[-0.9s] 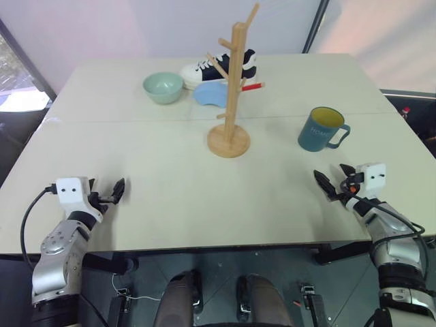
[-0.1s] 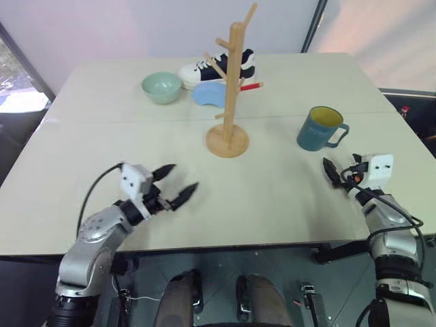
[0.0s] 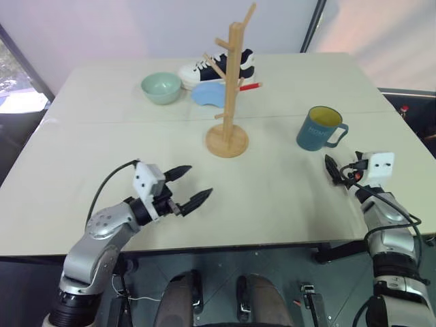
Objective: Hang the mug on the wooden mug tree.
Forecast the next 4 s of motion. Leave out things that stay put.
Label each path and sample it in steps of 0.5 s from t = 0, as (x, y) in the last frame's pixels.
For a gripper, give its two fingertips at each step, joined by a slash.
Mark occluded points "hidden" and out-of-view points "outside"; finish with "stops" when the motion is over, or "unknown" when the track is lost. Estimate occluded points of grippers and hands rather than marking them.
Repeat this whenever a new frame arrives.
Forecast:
teal mug with yellow interior: (320, 129) (321, 129) (320, 129) (318, 133) (296, 126) (269, 115) (248, 108) (254, 114) (251, 97)
left gripper: (191, 166)/(213, 189) (210, 166)/(230, 194) (214, 166)/(233, 194) (213, 165)/(232, 194) (202, 158)/(222, 186) (188, 149)/(209, 176) (178, 142)/(200, 168) stops
right gripper: (326, 155)/(355, 151) (327, 146)/(345, 147) (328, 142)/(337, 143) (329, 142)/(334, 141) (309, 126)/(312, 123) (284, 105)/(286, 102) (264, 91)/(264, 86) (270, 97)/(270, 92) (268, 82)/(268, 77)

